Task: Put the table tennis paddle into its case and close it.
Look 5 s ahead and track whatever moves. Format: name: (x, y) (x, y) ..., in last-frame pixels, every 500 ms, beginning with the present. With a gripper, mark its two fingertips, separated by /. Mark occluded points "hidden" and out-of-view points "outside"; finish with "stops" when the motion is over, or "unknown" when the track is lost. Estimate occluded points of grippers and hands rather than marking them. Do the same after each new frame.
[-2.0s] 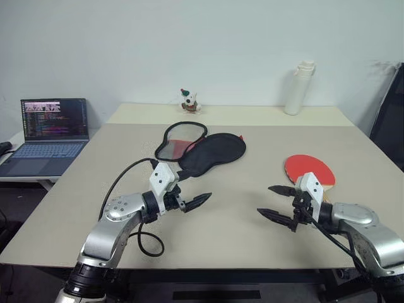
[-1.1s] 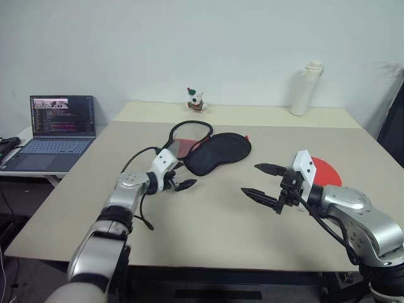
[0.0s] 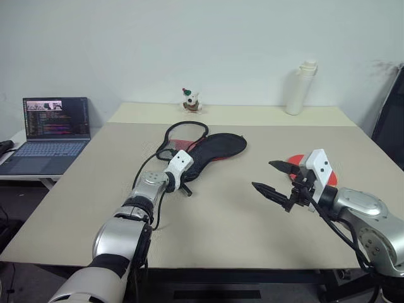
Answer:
red and black paddle case: (199, 149) (222, 155) (229, 162) (230, 165) (230, 165) (228, 164) (221, 173) (225, 177) (230, 174) stops
left gripper: (197, 174)/(194, 170) (234, 181)/(232, 179) (237, 189)/(234, 185) (223, 193)/(215, 181) (196, 182)/(188, 170) (191, 180)/(182, 168) (195, 184)/(186, 172) (199, 187)/(190, 174) (202, 189)/(193, 175) (205, 191)/(196, 177) (206, 193)/(198, 178)
right gripper: (252, 182)/(268, 162) (258, 184)/(275, 163) (259, 184)/(276, 166) (257, 182)/(274, 168) (245, 185)/(261, 171) (232, 184)/(246, 170) (232, 193)/(238, 187) (245, 196)/(249, 193) (259, 190)/(263, 187) (266, 187)/(280, 181) (299, 172)/(321, 169)

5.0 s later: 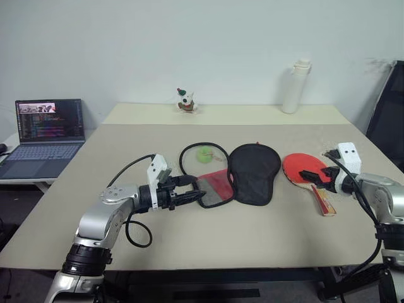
red table tennis paddle: (311, 177) (311, 176) (311, 176) (314, 172) (283, 160) (252, 148) (254, 161) (254, 165) (254, 165) (256, 166) (260, 166)
red and black paddle case: (231, 175) (230, 175) (230, 174) (229, 174) (229, 174) (229, 174) (229, 174) (230, 174) (230, 174) (235, 172) (242, 169)
left gripper: (206, 193)/(198, 178) (208, 192)/(199, 178) (209, 192)/(200, 178) (210, 192)/(201, 177) (209, 193)/(200, 179) (208, 194)/(199, 180) (208, 194)/(199, 180) (206, 198)/(198, 183) (186, 189)/(176, 177) (193, 177)/(187, 171) (208, 166)/(205, 162)
right gripper: (299, 172)/(321, 169) (304, 179)/(321, 171) (308, 185)/(321, 172) (315, 188)/(324, 172) (283, 177)/(292, 166) (251, 166)/(261, 161) (251, 179)/(260, 173) (248, 186)/(252, 175) (244, 171)/(263, 158) (254, 173)/(272, 159) (265, 179)/(283, 163)

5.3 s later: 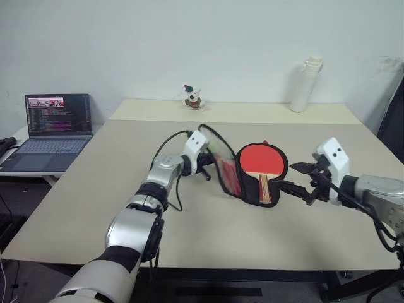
red table tennis paddle: (262, 167) (257, 166) (254, 165) (257, 166) (240, 174) (224, 181) (224, 190) (230, 199) (229, 202) stops
red and black paddle case: (247, 168) (257, 172) (254, 172) (258, 172) (242, 180) (225, 188) (227, 198) (232, 208) (230, 212) stops
green plush zipper charm: (212, 152) hidden (203, 153) (207, 153) (201, 156) (195, 159) (193, 166) (194, 172) stops
left gripper: (218, 158)/(216, 156) (263, 148)/(261, 146) (220, 158)/(219, 156) (206, 162)/(205, 160) (207, 177)/(206, 175) (209, 192)/(208, 190) (211, 203)/(210, 201) (213, 206)/(211, 204) (213, 207)/(211, 205) (211, 206)/(210, 204) (203, 200)/(202, 198)
right gripper: (271, 182)/(289, 165) (289, 177)/(309, 163) (271, 174)/(291, 167) (264, 181)/(281, 180) (248, 189)/(259, 188) (232, 198)/(238, 196) (235, 208)/(239, 206) (241, 217)/(244, 215) (238, 223)/(242, 220) (239, 225)/(244, 221) (243, 212)/(254, 202)

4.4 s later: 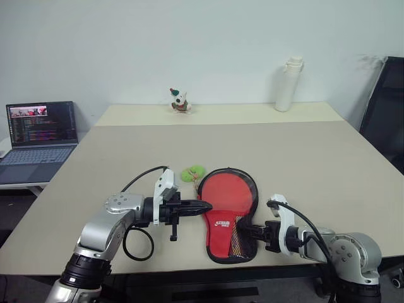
left gripper: (213, 208)/(211, 205) (205, 201)/(204, 199) (198, 195)/(196, 193) (189, 183)/(188, 181) (189, 173)/(181, 169) (199, 171)/(182, 163) (201, 175)/(191, 170) (195, 172)/(191, 169) (200, 165)/(198, 162) (225, 160)/(222, 158) (248, 163)/(247, 160)
right gripper: (239, 228)/(242, 225) (242, 215)/(252, 206) (245, 201)/(260, 187) (229, 202)/(243, 186) (217, 203)/(231, 187) (212, 204)/(227, 188) (211, 203)/(227, 187) (213, 205)/(229, 189) (215, 212)/(231, 195) (216, 219)/(232, 203) (217, 223)/(233, 206)

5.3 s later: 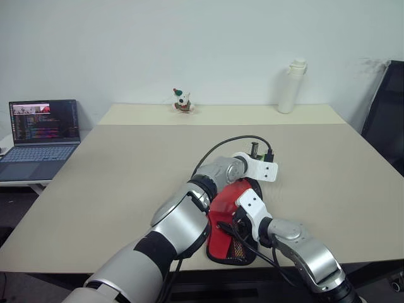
red table tennis paddle: (228, 205) (228, 205) (228, 205) (228, 205) (228, 205) (228, 205) (228, 205) (229, 205) (232, 206) (234, 206) (237, 208)
green plush zipper charm: (260, 161) hidden (241, 168) (242, 168) (242, 168) (242, 168) (241, 167) (246, 165) (258, 165) (280, 182) (287, 222)
left gripper: (260, 165)/(259, 162) (264, 172)/(266, 156) (262, 152)/(251, 133) (254, 173)/(244, 152) (245, 195)/(237, 172) (240, 207)/(232, 184) (240, 208)/(232, 184) (243, 209)/(235, 184) (247, 210)/(239, 185) (251, 210)/(243, 186) (256, 211)/(247, 187)
right gripper: (217, 223)/(233, 207) (214, 223)/(230, 206) (214, 222)/(230, 204) (225, 194)/(242, 182) (236, 167)/(254, 161) (238, 156)/(256, 153) (231, 162)/(247, 159) (234, 162)/(240, 160) (247, 160)/(252, 158) (273, 181)/(275, 174) (277, 220)/(282, 217)

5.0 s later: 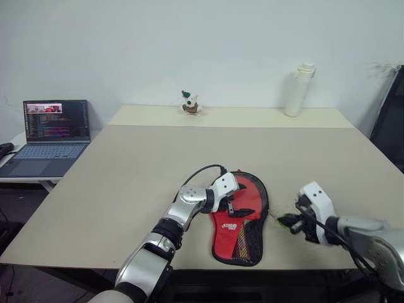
red table tennis paddle: (237, 208) (244, 212) (245, 214) (243, 214) (239, 214) (240, 214) (232, 211) (224, 205) (225, 205) (227, 206) (229, 206)
red and black paddle case: (239, 218) (245, 223) (245, 226) (243, 226) (239, 225) (240, 225) (233, 221) (226, 215) (227, 215) (229, 215) (231, 215)
green plush zipper charm: (287, 222) (282, 248) (278, 254) (275, 251) (272, 252) (273, 251) (267, 242) (263, 228) (264, 227) (266, 228) (267, 228)
left gripper: (256, 211)/(247, 187) (261, 214)/(252, 190) (260, 212)/(251, 189) (251, 210)/(243, 187) (233, 205)/(223, 184) (223, 206)/(212, 187) (222, 206)/(210, 186) (225, 205)/(215, 185) (231, 206)/(222, 185) (238, 208)/(230, 186) (244, 209)/(238, 187)
right gripper: (277, 220)/(282, 217) (276, 255)/(283, 249) (271, 266)/(277, 256) (268, 248)/(275, 236) (270, 196)/(280, 191) (261, 196)/(270, 194) (252, 189)/(261, 186) (237, 177)/(245, 173) (238, 181)/(246, 176) (251, 201)/(260, 195) (265, 221)/(273, 213)

